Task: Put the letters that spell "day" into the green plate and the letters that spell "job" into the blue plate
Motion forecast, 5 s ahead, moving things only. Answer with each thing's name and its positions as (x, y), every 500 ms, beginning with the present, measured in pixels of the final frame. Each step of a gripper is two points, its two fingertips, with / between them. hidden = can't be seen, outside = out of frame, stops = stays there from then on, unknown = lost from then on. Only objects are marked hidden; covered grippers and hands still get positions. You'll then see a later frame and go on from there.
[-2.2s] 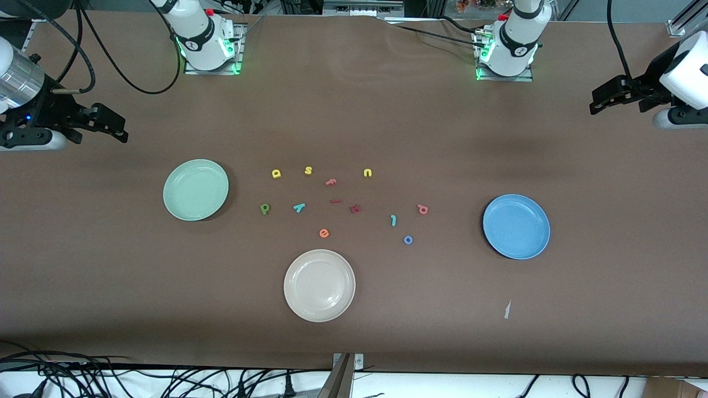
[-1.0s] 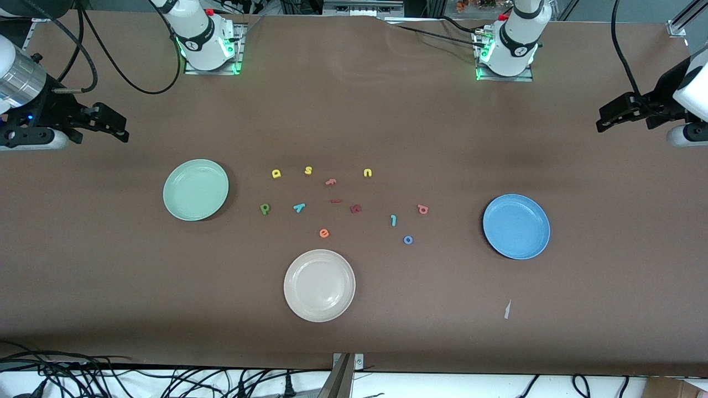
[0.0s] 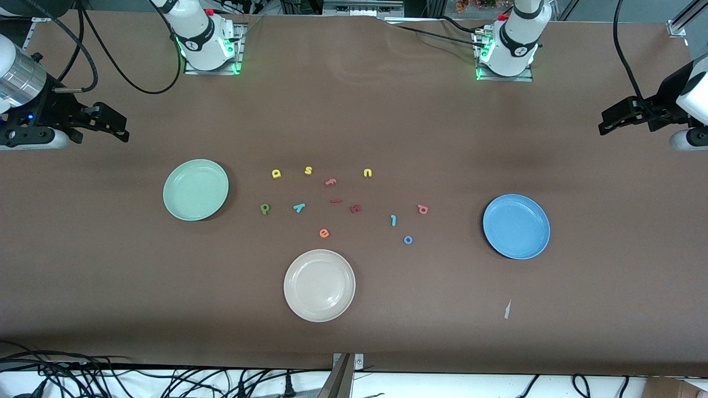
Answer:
robot's right gripper: (83, 139)/(125, 138) (84, 137)/(126, 136) (83, 137)/(125, 136) (83, 137)/(125, 136) (83, 137)/(125, 136) (82, 144)/(124, 143) (85, 156)/(126, 156) (84, 157)/(126, 156) (78, 156)/(120, 156) (78, 150)/(120, 149) (77, 149)/(120, 148)

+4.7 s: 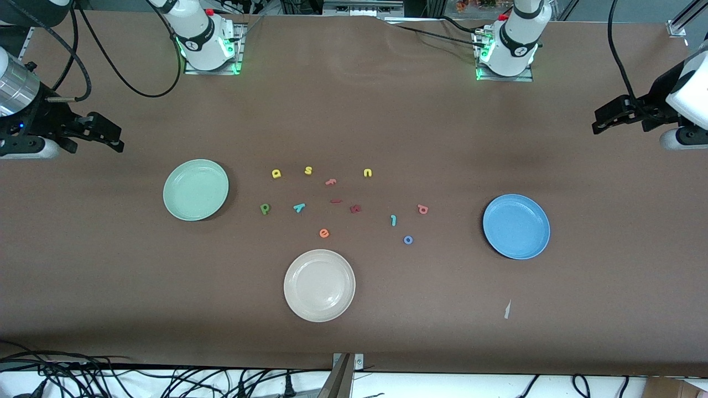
robot's right gripper: (77, 149)/(120, 149) (77, 149)/(120, 148) (77, 149)/(120, 148) (77, 149)/(120, 148) (80, 149)/(123, 148) (97, 150)/(139, 148) (164, 174)/(201, 172) (211, 186)/(243, 191) (243, 197)/(267, 203) (247, 203)/(269, 207) (254, 204)/(273, 207)

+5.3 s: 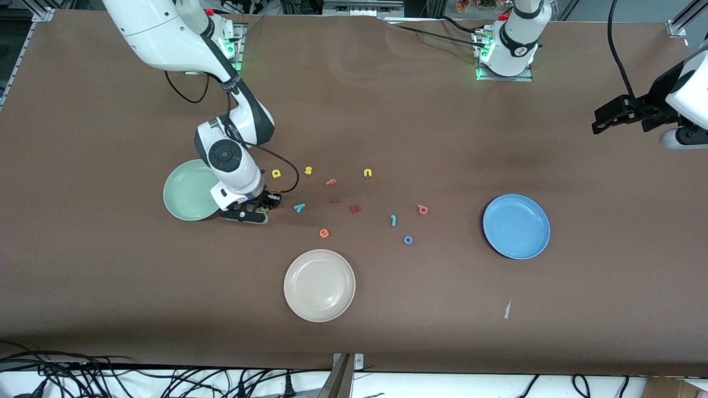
green letter d: (264, 208) (237, 200) (209, 193) (193, 188) hidden hidden (193, 188) stops
yellow letter a: (277, 174) (277, 174) (277, 174) (277, 174) (277, 174) (277, 174) (277, 174) (271, 177) (263, 180) hidden hidden
robot's left gripper: (594, 129)/(640, 127) (573, 129)/(619, 130) (528, 164)/(568, 167) (469, 194)/(503, 200) (428, 203)/(458, 210) (410, 205)/(438, 212) (410, 200)/(438, 206) (413, 201)/(437, 206) (416, 204)/(434, 208) (419, 206)/(429, 208) (422, 207)/(428, 208)
robot's right gripper: (257, 205)/(270, 207) (251, 207)/(260, 208) (192, 198)/(202, 198) (181, 185)/(203, 186) (221, 172)/(248, 182) (255, 168)/(277, 183) (269, 167)/(287, 180) (275, 174)/(282, 179) (235, 175)/(243, 180) (197, 176)/(206, 179) (194, 174)/(216, 182)

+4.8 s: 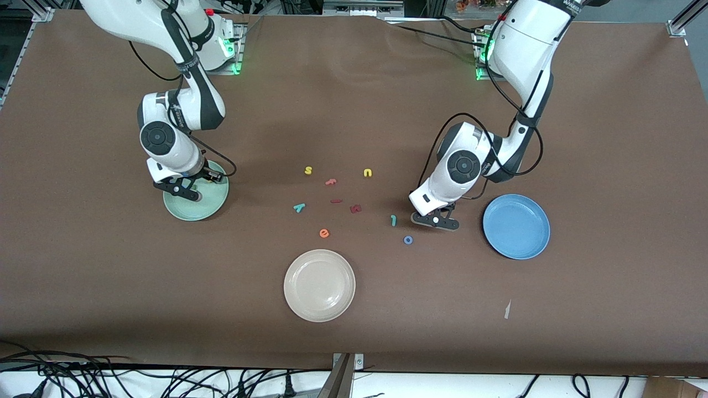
teal letter y: (299, 207) hidden hidden hidden (299, 207) (296, 208) (260, 211) (221, 206) (214, 200) hidden hidden
robot's left gripper: (421, 206)/(428, 208) (424, 208)/(427, 208) (458, 219)/(461, 220) (510, 218)/(514, 219) (501, 214)/(522, 220) (448, 211)/(468, 218) (404, 223)/(424, 230) (400, 230)/(419, 237) (397, 230)/(416, 237) (400, 233)/(417, 239) (402, 235)/(417, 240)
robot's right gripper: (199, 175)/(215, 180) (202, 173)/(231, 184) (249, 191)/(276, 204) (280, 198)/(302, 213) (289, 199)/(305, 210) (293, 207)/(297, 209) (261, 208)/(265, 210) (210, 193)/(214, 195) (205, 189)/(210, 191) (191, 190)/(217, 198) (168, 194)/(205, 197)

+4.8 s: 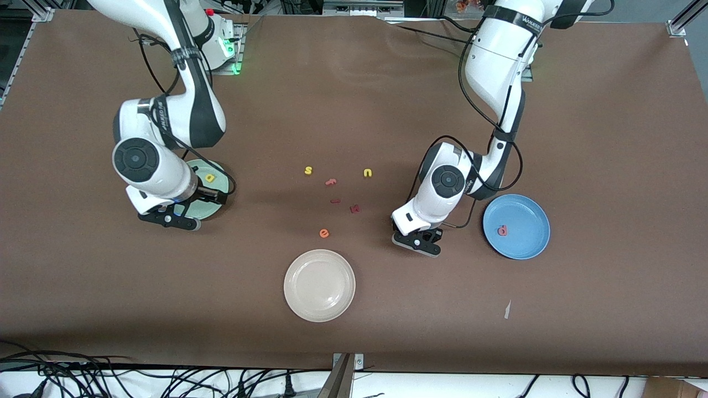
robot's left gripper: (401, 234)/(417, 240) (404, 236)/(416, 241) (405, 238)/(413, 241) (415, 246)/(424, 249) (504, 240)/(512, 244) (506, 212)/(523, 220) (469, 219)/(486, 229) (398, 207)/(416, 212) (384, 210)/(402, 213) stops
robot's right gripper: (184, 193)/(217, 200) (126, 184)/(168, 184) (103, 168)/(147, 168) (75, 161)/(117, 161) (52, 137)/(97, 137) (54, 138)/(97, 138) stops

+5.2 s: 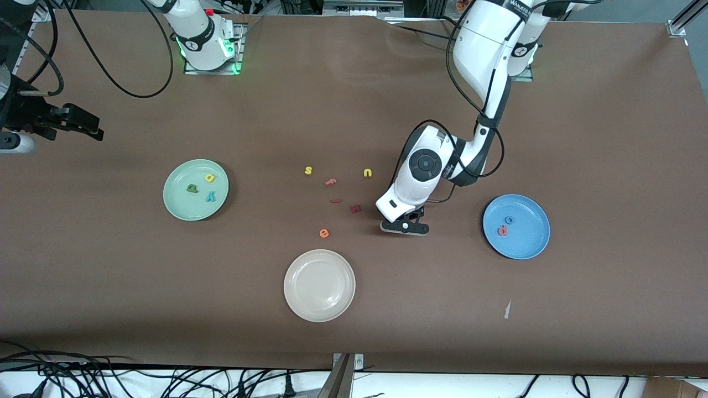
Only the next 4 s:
robot's left gripper: (391, 217)/(398, 218) (396, 223)/(401, 224) (481, 233)/(487, 234) (523, 205)/(534, 208) (528, 194)/(558, 201) (541, 180)/(575, 190) (593, 142)/(636, 152) (586, 127)/(633, 132) (578, 130)/(624, 131)

